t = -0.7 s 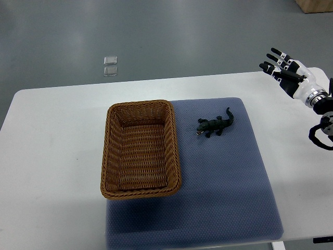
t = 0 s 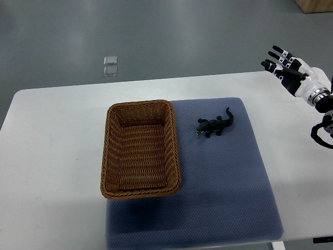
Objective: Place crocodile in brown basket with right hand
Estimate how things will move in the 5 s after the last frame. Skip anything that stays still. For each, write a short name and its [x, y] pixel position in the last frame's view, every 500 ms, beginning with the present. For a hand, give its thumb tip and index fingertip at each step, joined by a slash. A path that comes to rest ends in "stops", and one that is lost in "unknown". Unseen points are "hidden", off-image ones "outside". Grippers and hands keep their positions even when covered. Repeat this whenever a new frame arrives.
dark green toy crocodile: [215, 124] [215, 124] [215, 124] [215, 124] [215, 124] [215, 124] [215, 124] [215, 124] [215, 124] [215, 125] [214, 106]
white and black five-fingered robot hand: [262, 63]/[265, 68] [254, 71]/[260, 70] [247, 80]/[254, 71] [235, 97]/[231, 77] [231, 113]/[209, 87] [228, 120]/[200, 98] [227, 130]/[199, 108] [226, 136]/[199, 114] [226, 138]/[199, 119] [223, 134]/[201, 122] [221, 113]/[200, 102]

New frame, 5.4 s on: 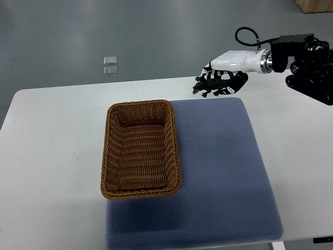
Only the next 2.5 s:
dark green toy crocodile: [213, 84] [161, 99] [140, 139] [137, 159] [138, 163] [139, 164]
white and black five-fingered robot hand: [221, 92]/[199, 80] [171, 106]/[147, 93] [156, 144]/[125, 134] [160, 150]/[123, 133] [178, 121]/[159, 102] [199, 82]/[205, 64]

